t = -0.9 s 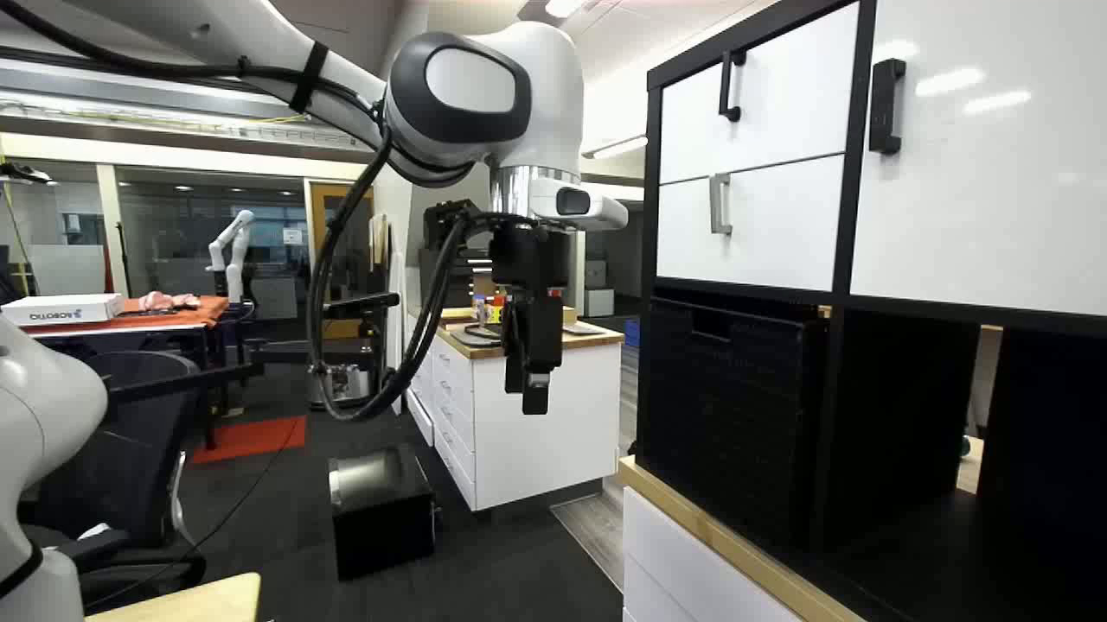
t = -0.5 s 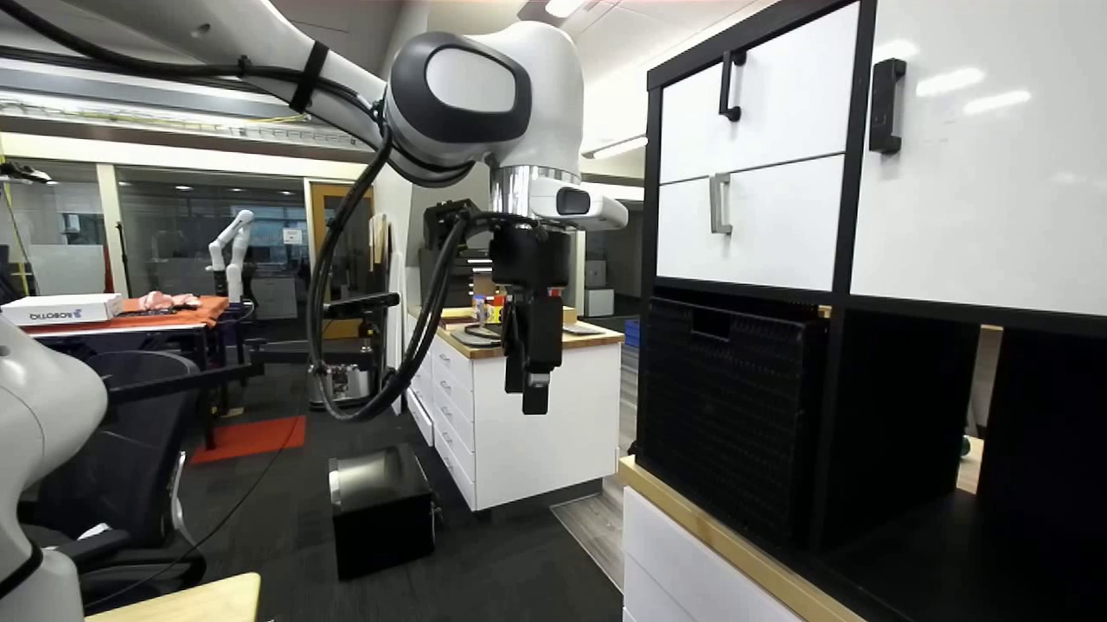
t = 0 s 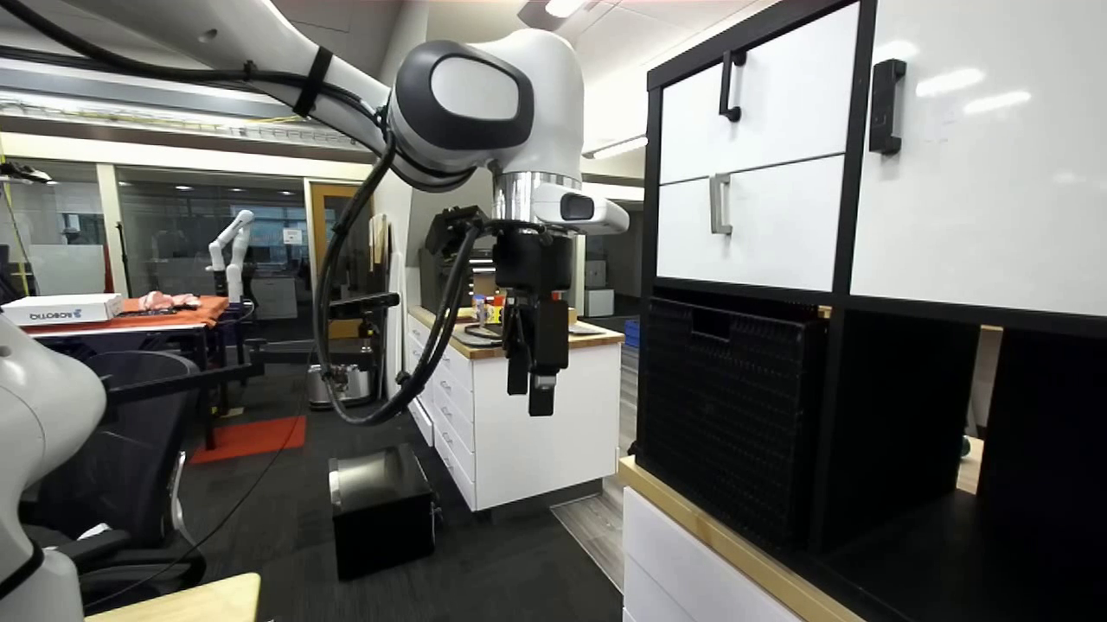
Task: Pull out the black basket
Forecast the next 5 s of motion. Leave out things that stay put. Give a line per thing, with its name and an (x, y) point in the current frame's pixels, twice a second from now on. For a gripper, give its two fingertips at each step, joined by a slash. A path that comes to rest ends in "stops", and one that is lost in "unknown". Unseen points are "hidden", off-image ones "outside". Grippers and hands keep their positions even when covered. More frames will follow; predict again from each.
gripper: (541, 415)/(519, 396) (596, 413)/(553, 398) (644, 391)/(586, 386) (659, 352)/(600, 361) (658, 349)/(599, 359) (644, 335)/(591, 350) (655, 300)/(609, 326) (673, 293)/(631, 323) (685, 300)/(645, 331) (689, 309)/(661, 332) (684, 305)/(676, 312)

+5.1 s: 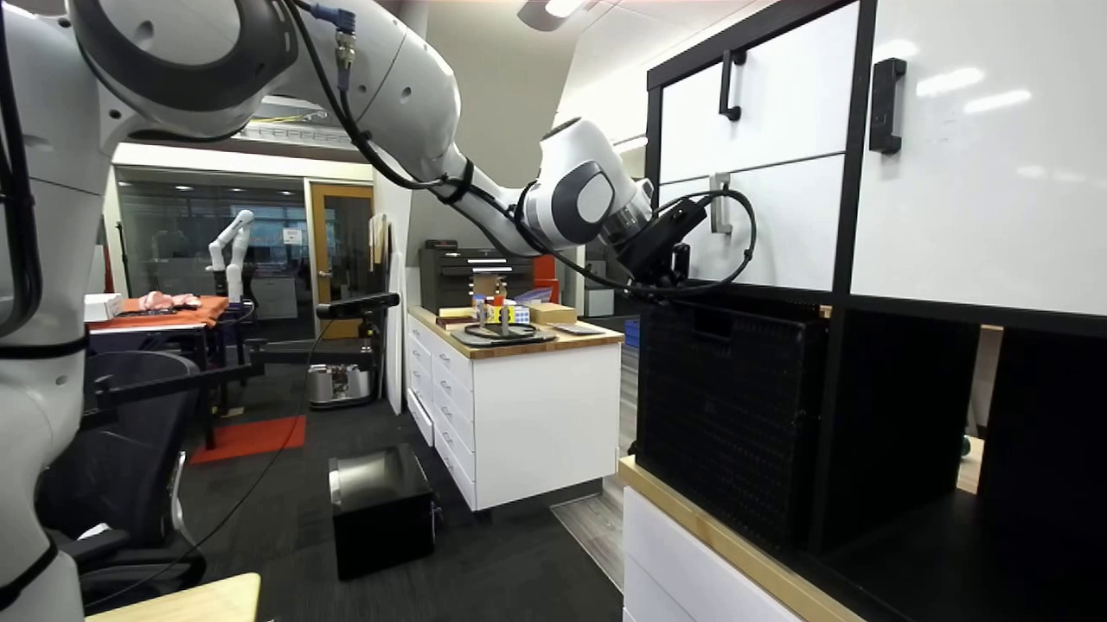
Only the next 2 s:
black woven basket: (758, 416) (741, 420) (724, 424) (700, 430) (696, 433)
gripper: (682, 305)/(677, 310) (662, 307)/(659, 310) (628, 307)/(624, 309) (583, 320)/(577, 323) (585, 297)/(555, 314)

